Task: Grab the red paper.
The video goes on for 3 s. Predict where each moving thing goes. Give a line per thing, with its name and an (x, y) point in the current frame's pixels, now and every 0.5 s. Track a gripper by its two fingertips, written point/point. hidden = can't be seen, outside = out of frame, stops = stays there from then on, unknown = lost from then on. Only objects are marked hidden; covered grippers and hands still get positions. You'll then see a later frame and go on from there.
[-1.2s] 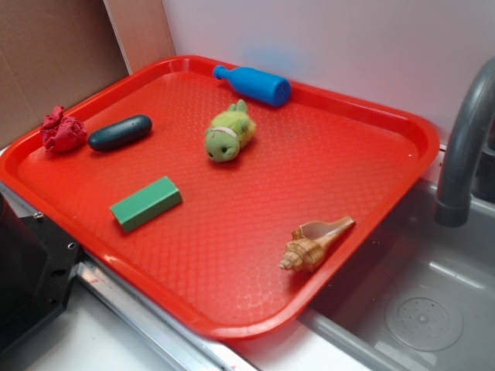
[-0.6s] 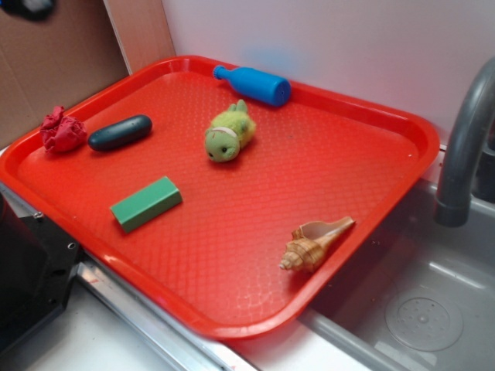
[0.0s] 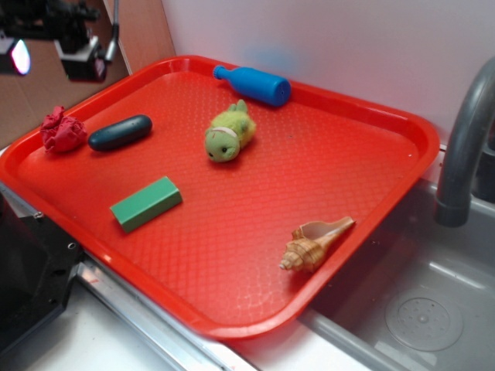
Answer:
crumpled red paper: (63, 131) (63, 131) (63, 131) (55, 126) (65, 122) (46, 94) (35, 77)
dark green toy cucumber: (120, 133) (120, 133) (120, 133) (120, 133) (120, 133) (136, 135) (146, 136)
robot's right gripper: (25, 77)/(87, 81) (24, 98)/(83, 103) (23, 108)/(81, 111) (26, 131)/(76, 124) (59, 130)/(95, 127) (61, 130)/(90, 128) (56, 45)/(83, 51)

